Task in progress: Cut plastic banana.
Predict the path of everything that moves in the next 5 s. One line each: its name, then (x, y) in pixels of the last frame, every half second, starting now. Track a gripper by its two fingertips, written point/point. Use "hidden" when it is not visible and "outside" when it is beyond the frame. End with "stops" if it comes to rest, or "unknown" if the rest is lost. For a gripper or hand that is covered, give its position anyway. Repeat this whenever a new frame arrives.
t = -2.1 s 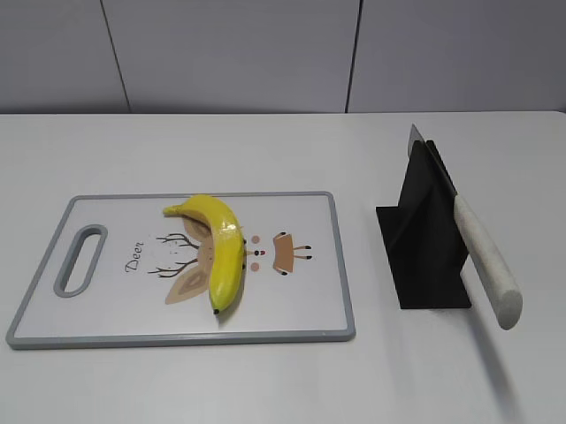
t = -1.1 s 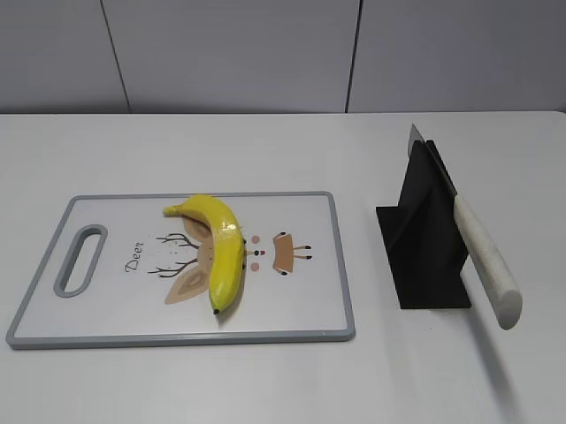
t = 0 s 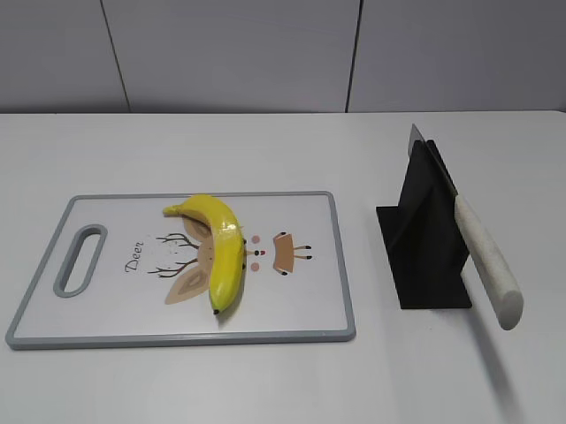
white-handled kitchen knife: (463, 217) (463, 217) (463, 217) (463, 217) (463, 217) (463, 218) (473, 199) (484, 112) (395, 96) (311, 144) (274, 153)
robot's right gripper: outside (503, 231)/outside (472, 276)/(540, 271) (451, 314)/(511, 309) (459, 311)/(496, 309) (474, 310)/(493, 309) (482, 289)/(502, 289) (501, 201)/(523, 200) (499, 178)/(510, 166) (437, 184)/(435, 168) (389, 173)/(385, 160)

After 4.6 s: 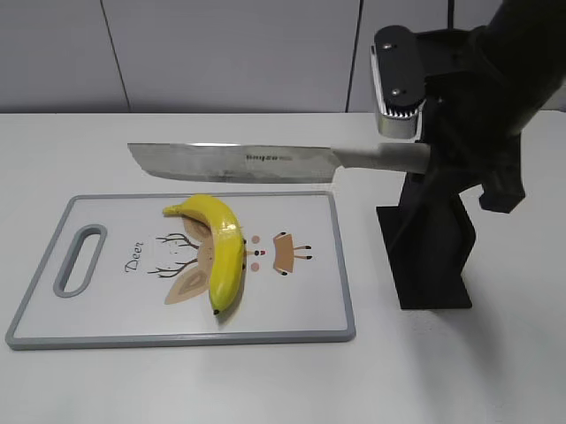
white-handled kitchen knife: (294, 162) (266, 148) (251, 139) (250, 143) (249, 155) (253, 219) (252, 198) (243, 135) (247, 126) (276, 115) (318, 56)
robot's left gripper: outside outside (127, 92)/(126, 145) (151, 118)/(152, 153) (155, 145)/(155, 146) (188, 240)/(188, 240) (186, 225)/(186, 225) (153, 132)/(153, 132) (151, 78)/(154, 127) (92, 17)/(121, 76) outside
robot's right gripper: (427, 195)/(424, 180) (380, 166)/(376, 153) (359, 161)/(355, 149) (355, 161)/(351, 149) (348, 163)/(345, 151) (346, 249)/(343, 239) (345, 237)/(342, 227) (346, 159)/(344, 147) (347, 149)/(345, 137) (362, 139)/(363, 129) (369, 88)/(380, 81)

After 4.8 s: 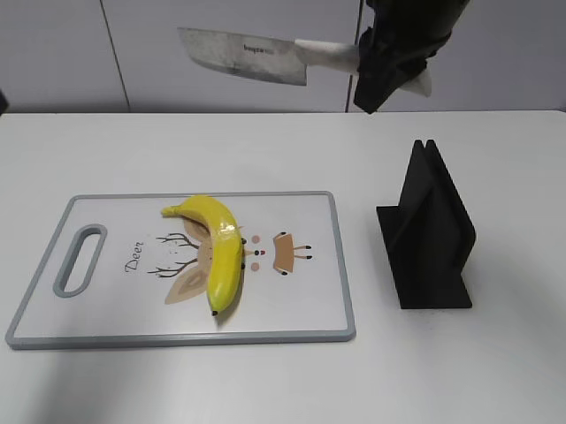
white-handled kitchen knife: (299, 63) (359, 41) (412, 104) (461, 131) (508, 133) (511, 151) (485, 178) (463, 200) (459, 205) stops
robot's right gripper: (366, 103)/(373, 94) (402, 91)/(416, 86) (453, 152)/(469, 147) (499, 223)/(517, 219) (550, 228)/outside (511, 232)/(531, 232) (483, 247)/(501, 246) (472, 262)/(490, 261) (441, 256)/(512, 254) (464, 215)/(537, 202) (544, 260)/outside

